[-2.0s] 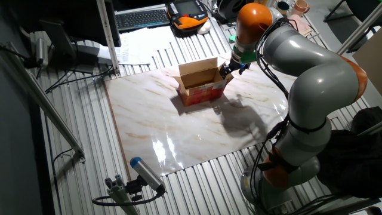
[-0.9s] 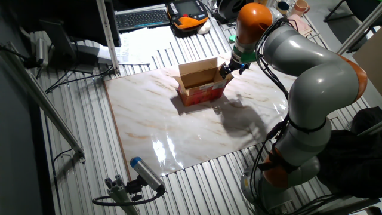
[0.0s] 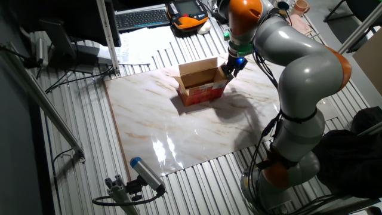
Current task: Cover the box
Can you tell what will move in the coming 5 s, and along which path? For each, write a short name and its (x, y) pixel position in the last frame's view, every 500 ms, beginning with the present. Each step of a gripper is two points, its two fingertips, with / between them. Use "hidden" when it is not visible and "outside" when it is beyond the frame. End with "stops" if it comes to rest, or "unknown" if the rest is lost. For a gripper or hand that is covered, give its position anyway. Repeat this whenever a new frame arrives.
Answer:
gripper: (227, 78)/(234, 76) (230, 77)/(230, 77) (230, 77)/(230, 77) (230, 76)/(230, 76) (232, 75)/(232, 75) (234, 72)/(234, 72) (234, 72)/(234, 72) (237, 68)/(237, 68) (234, 66)/(234, 66) (230, 70)/(230, 70) (226, 71)/(226, 71)

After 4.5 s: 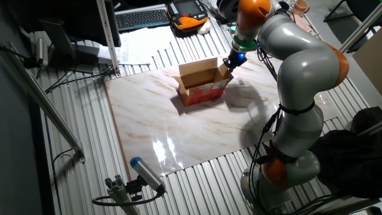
gripper: (229, 71)/(229, 71) (225, 72)/(225, 72) (217, 75)/(217, 75) (214, 78)/(214, 78) (213, 80)/(213, 80) (212, 78)/(212, 78) (213, 73)/(213, 73) (220, 68)/(220, 68) (218, 72)/(218, 72) stops

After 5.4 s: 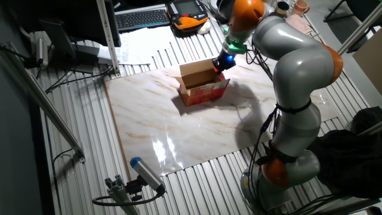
red cardboard box: (202, 85) (202, 85) (202, 84) (202, 83) (199, 79) stops
gripper: (217, 73)/(217, 73) (217, 73)/(222, 73) (218, 73)/(223, 73) (219, 74)/(221, 74) (218, 73)/(219, 73) (217, 72)/(218, 72) (215, 72)/(220, 72) (213, 70)/(221, 70) (207, 72)/(213, 72) (209, 72)/(210, 72) (209, 72)/(209, 72)

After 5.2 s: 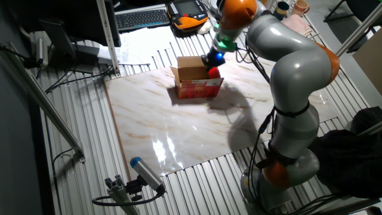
gripper: (206, 70)/(206, 70) (198, 72)/(198, 72) (192, 74)/(192, 74) (192, 74)/(192, 74) (191, 74)/(191, 74) (183, 73)/(183, 73) (174, 77)/(174, 77) (171, 77)/(171, 77) (171, 77)/(171, 77) (173, 76)/(173, 76) (175, 75)/(175, 75)

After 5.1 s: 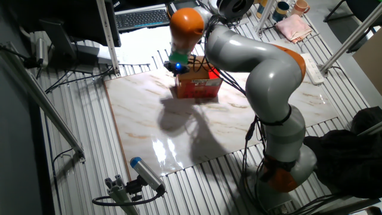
red cardboard box: (198, 78) (199, 78) (197, 77) (196, 77) (194, 76) (193, 86) stops

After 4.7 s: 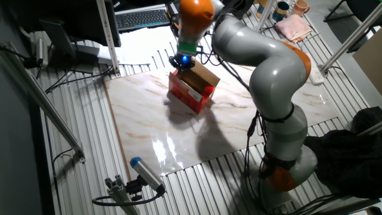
red cardboard box: (193, 86) (193, 86) (193, 85) (193, 86) (193, 86) (193, 86) (192, 86) (192, 85) (193, 78) stops
gripper: (179, 72)/(179, 72) (168, 65)/(173, 67) (165, 63)/(173, 67) (168, 64)/(177, 67) (171, 64)/(180, 67) (171, 65)/(180, 68) (170, 66)/(179, 69) (170, 68)/(178, 70) (172, 69)/(175, 70) (172, 69)/(176, 70) (169, 68)/(178, 70)

